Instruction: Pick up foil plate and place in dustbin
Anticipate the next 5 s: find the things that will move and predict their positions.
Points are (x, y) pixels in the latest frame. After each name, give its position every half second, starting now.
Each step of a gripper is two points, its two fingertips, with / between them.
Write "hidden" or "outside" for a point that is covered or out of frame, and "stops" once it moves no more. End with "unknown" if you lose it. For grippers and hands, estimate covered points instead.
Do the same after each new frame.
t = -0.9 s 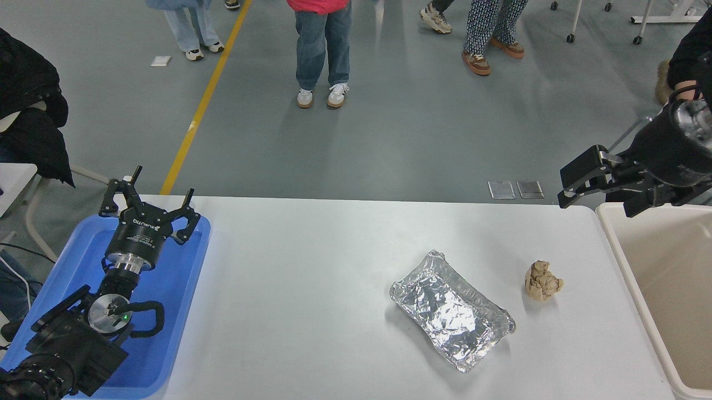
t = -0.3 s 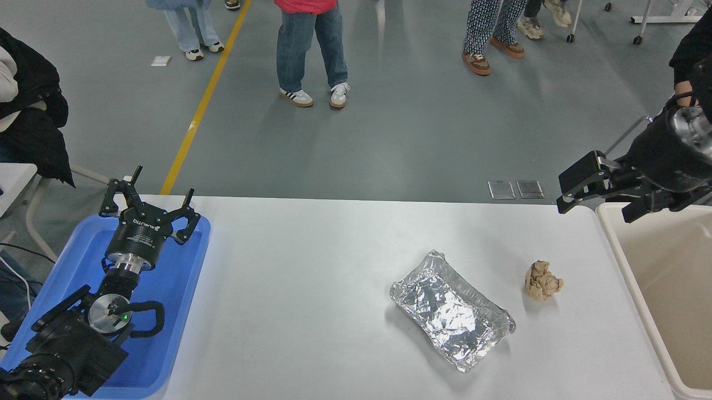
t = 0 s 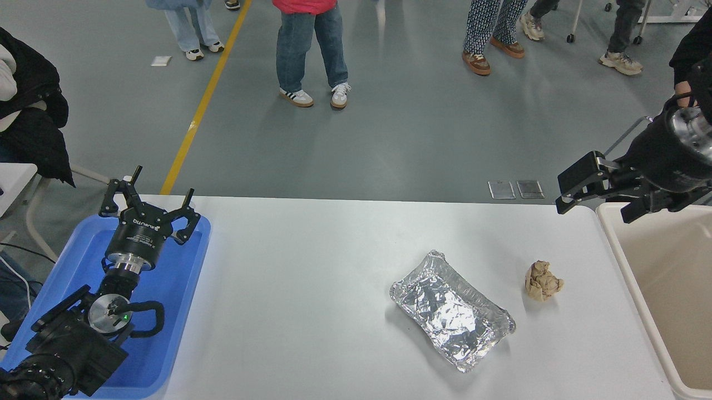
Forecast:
silver foil plate: (452, 310) (452, 310) (452, 310) (452, 310) (452, 310) (452, 310) (452, 310) (452, 310) (454, 307) (479, 253) (509, 194)
robot's right gripper: (565, 210)/(626, 218) (566, 212)/(627, 221) (570, 211)/(631, 224) (573, 258)/(630, 283) (527, 306)/(570, 341) (495, 320)/(532, 356) (479, 334)/(501, 356) (485, 351)/(485, 351) (487, 345)/(487, 345) (525, 281)/(525, 281) (571, 209)/(571, 209)

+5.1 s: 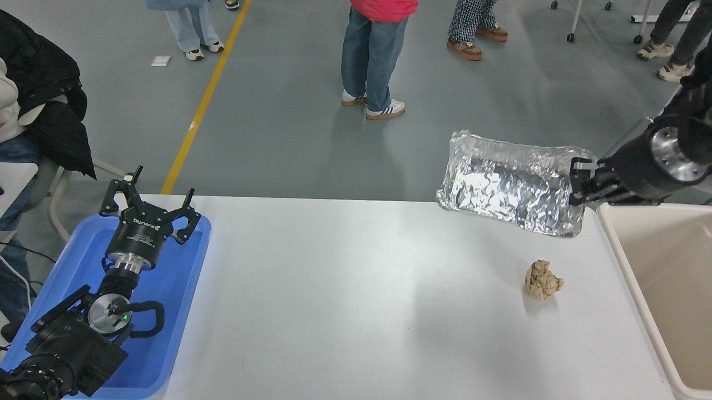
silver foil plate: (514, 184) (537, 161) (541, 157) (627, 170) (711, 207) (711, 237) (710, 272) (708, 282) hidden hidden hidden
robot's right gripper: (578, 200)/(578, 200) (608, 176)/(608, 176) (613, 175)/(613, 175) (708, 186)/(708, 186) outside outside outside outside outside (621, 142)/(667, 168) (594, 196)/(654, 214)

